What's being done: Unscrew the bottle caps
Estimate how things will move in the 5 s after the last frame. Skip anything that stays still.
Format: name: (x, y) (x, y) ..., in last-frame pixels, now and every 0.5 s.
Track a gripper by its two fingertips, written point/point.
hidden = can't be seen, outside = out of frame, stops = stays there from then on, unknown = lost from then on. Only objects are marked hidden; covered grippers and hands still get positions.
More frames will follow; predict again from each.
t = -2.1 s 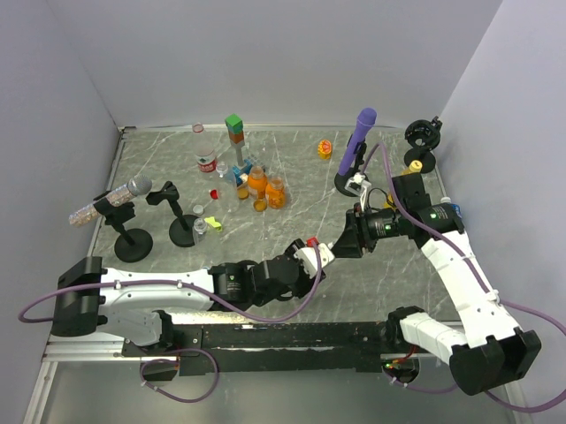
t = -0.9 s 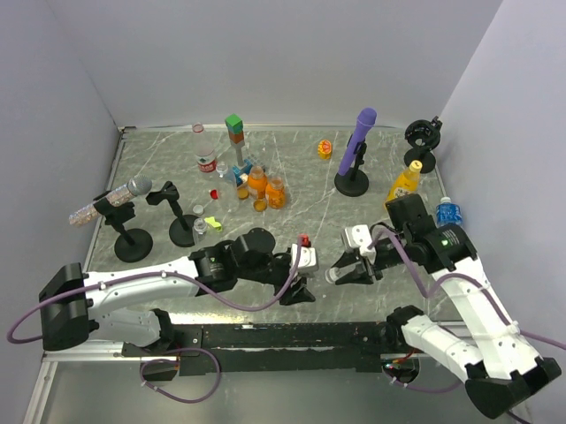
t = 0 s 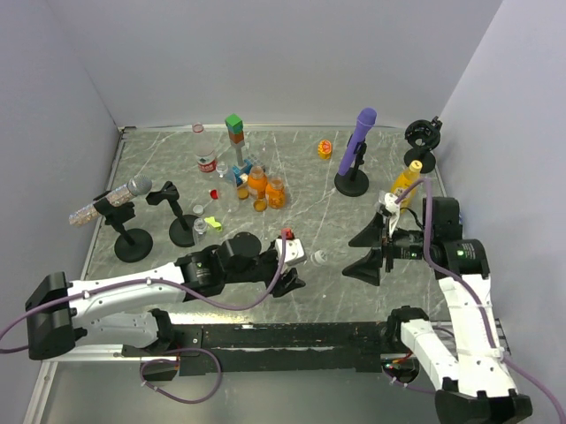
clear plastic bottle: (289, 265) (303, 257) (306, 256) (307, 256) (308, 259) (300, 255) (306, 259) (307, 256) (307, 256) (300, 257) (295, 258)
white bottle cap: (320, 257) hidden hidden hidden (341, 254) (332, 249) (332, 242) (333, 238) (333, 238) (333, 249) (333, 249)
robot's left gripper: (299, 264)/(305, 283) (316, 254)/(322, 273) (316, 252)/(323, 270) (317, 252)/(324, 271) (319, 257)/(322, 277) (308, 253)/(313, 272) (309, 252)/(320, 270) (310, 249)/(322, 266) (311, 250)/(321, 268) (312, 257)/(317, 276) (310, 258)/(314, 276)
robot's right gripper: (342, 269)/(348, 243) (337, 251)/(344, 231) (335, 248)/(340, 236) (337, 248)/(339, 243) (340, 260)/(338, 248) (338, 251)/(344, 218) (332, 246)/(346, 231) (332, 243)/(341, 235) (333, 245)/(336, 239) (336, 256)/(335, 244) (334, 256)/(333, 244)

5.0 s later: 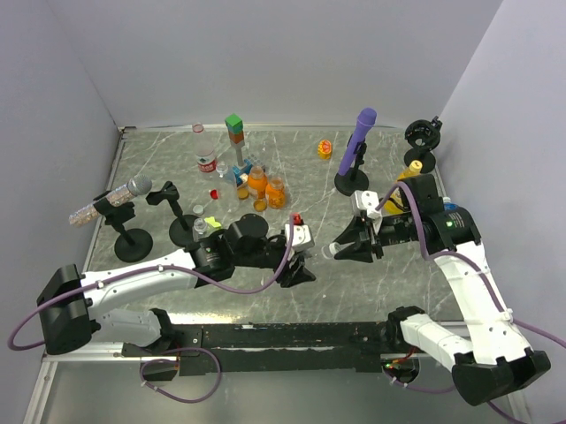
clear plastic bottle: (297, 258) (272, 254) (267, 248) (251, 248) (232, 248) (232, 250) (232, 252) (238, 253) (244, 253) (249, 253) (253, 249)
white bottle cap: (333, 250) (338, 243) (338, 230) (316, 250) hidden hidden hidden hidden hidden hidden (243, 257)
robot's left gripper: (311, 259)/(315, 277) (287, 252)/(294, 270) (279, 243)/(289, 260) (267, 238)/(277, 257) (242, 239)/(252, 258) (244, 242)/(255, 260) (245, 244)/(256, 262) (260, 247)/(270, 265) (264, 246)/(273, 264) (268, 246)/(277, 264) (266, 243)/(280, 264)
robot's right gripper: (334, 256)/(333, 244) (336, 250)/(338, 239) (336, 235)/(340, 228) (303, 260)/(306, 254) (258, 265)/(263, 261) (242, 254)/(251, 248) (256, 250)/(267, 236) (304, 265)/(292, 230) (279, 257)/(267, 231) (273, 247)/(267, 232) (271, 242)/(268, 231)

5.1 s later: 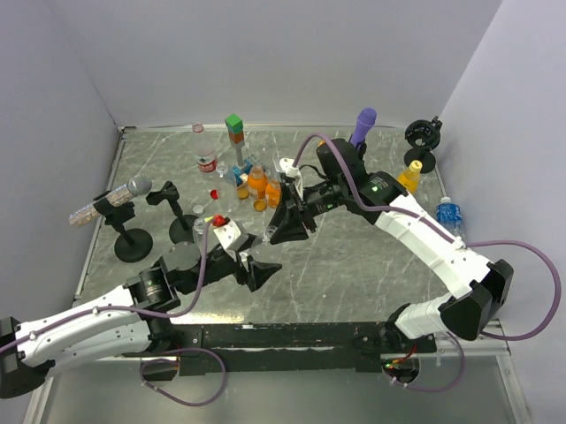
clear plastic bottle: (253, 249) (251, 225) (233, 214) (226, 215) (225, 214) (225, 214) (225, 214) hidden hidden (225, 214) (225, 214)
robot's left gripper: (264, 239)/(281, 264) (230, 216)/(255, 243) (194, 226)/(218, 252) (194, 231)/(218, 256) (195, 232)/(219, 257) (198, 232)/(222, 257) (230, 229)/(254, 253) (253, 214)/(278, 235) (262, 178)/(284, 194) (258, 171)/(277, 190) (257, 172)/(276, 193)
robot's right gripper: (270, 241)/(268, 229) (261, 214)/(263, 203) (232, 208)/(236, 198) (223, 214)/(227, 205) (222, 217)/(227, 205) (225, 219)/(233, 196) (294, 213)/(305, 180) (364, 221)/(391, 202) (386, 196)/(417, 187) (397, 175)/(428, 170) (405, 161)/(429, 161)

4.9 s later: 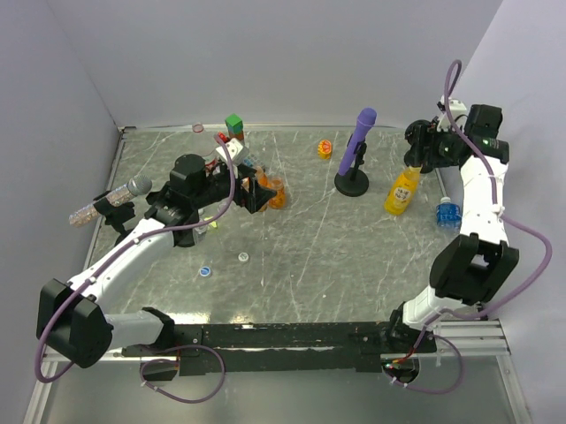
yellow juice bottle: (402, 189) (402, 189) (402, 189) (402, 189) (401, 190) (384, 203) (358, 235) (342, 243) (338, 250) (329, 261) (318, 276)
robot's left gripper: (257, 172)/(276, 192) (258, 173)/(276, 194) (259, 174)/(277, 195) (259, 175)/(277, 195) (260, 176)/(278, 196) (272, 184)/(284, 207) (316, 229)/(324, 261) (337, 234)/(353, 261) (346, 238)/(357, 255) (337, 251)/(346, 271) (324, 276)/(326, 297)
robot's right gripper: (405, 160)/(430, 159) (408, 162)/(428, 162) (407, 165)/(421, 164) (408, 166)/(421, 166) (410, 167)/(420, 167) (397, 179)/(406, 176) (368, 212)/(375, 208) (353, 224)/(359, 217) (352, 226)/(358, 219) (351, 239)/(356, 232) (346, 251)/(355, 231)

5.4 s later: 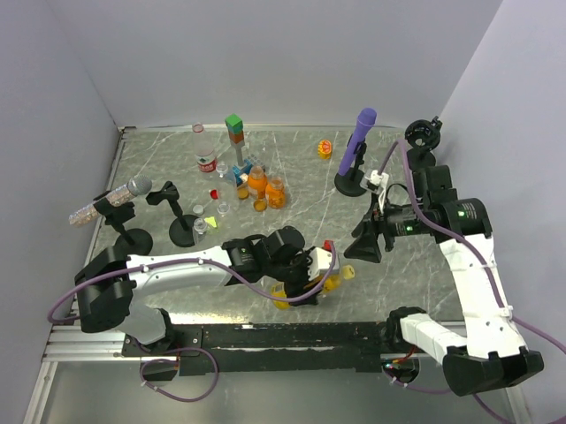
yellow juice bottle: (310, 287) (311, 280) (309, 276) (304, 275) (302, 270) (300, 266) stops
robot's left gripper: (315, 282)/(317, 303) (318, 274)/(323, 295) (319, 269)/(325, 289) (311, 272)/(310, 291) (309, 264)/(309, 284) (305, 265)/(308, 287) (300, 254)/(309, 276) (299, 250)/(311, 270) stops
robot's right gripper: (344, 254)/(352, 234) (344, 263)/(349, 251) (344, 255)/(346, 248) (338, 261)/(335, 249) (339, 259)/(336, 246) (348, 275)/(351, 236) (338, 253)/(350, 231) (332, 237)/(339, 231) (332, 237)/(336, 234) stops

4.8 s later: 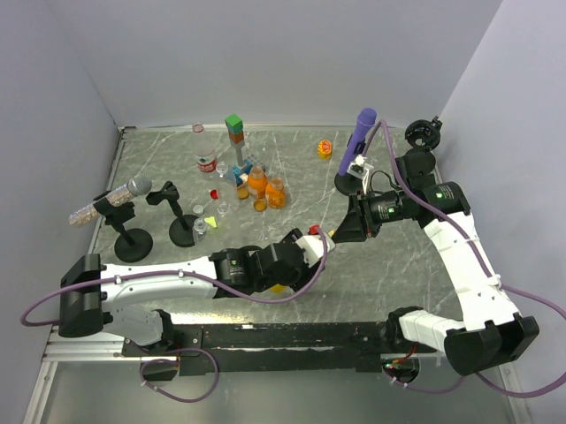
yellow juice bottle: (300, 263) (296, 270) (291, 273) (294, 272) (300, 270) (299, 267) (299, 268) (297, 272) (295, 273) (294, 272) (301, 266)
robot's left gripper: (299, 251)/(312, 270) (301, 261)/(309, 284) (297, 263)/(300, 286) (297, 263)/(302, 285) (299, 253)/(309, 274) (300, 252)/(311, 273) (301, 254)/(311, 275) (300, 263)/(305, 286) (300, 264)/(302, 286) (297, 260)/(304, 283) (298, 251)/(309, 271)
robot's right gripper: (332, 240)/(336, 236) (333, 256)/(333, 246) (334, 263)/(332, 250) (336, 252)/(344, 224) (333, 237)/(342, 232) (332, 242)/(338, 238) (333, 244)/(337, 241) (333, 260)/(331, 249) (338, 269)/(336, 234) (342, 247)/(352, 221) (337, 239)/(347, 234)

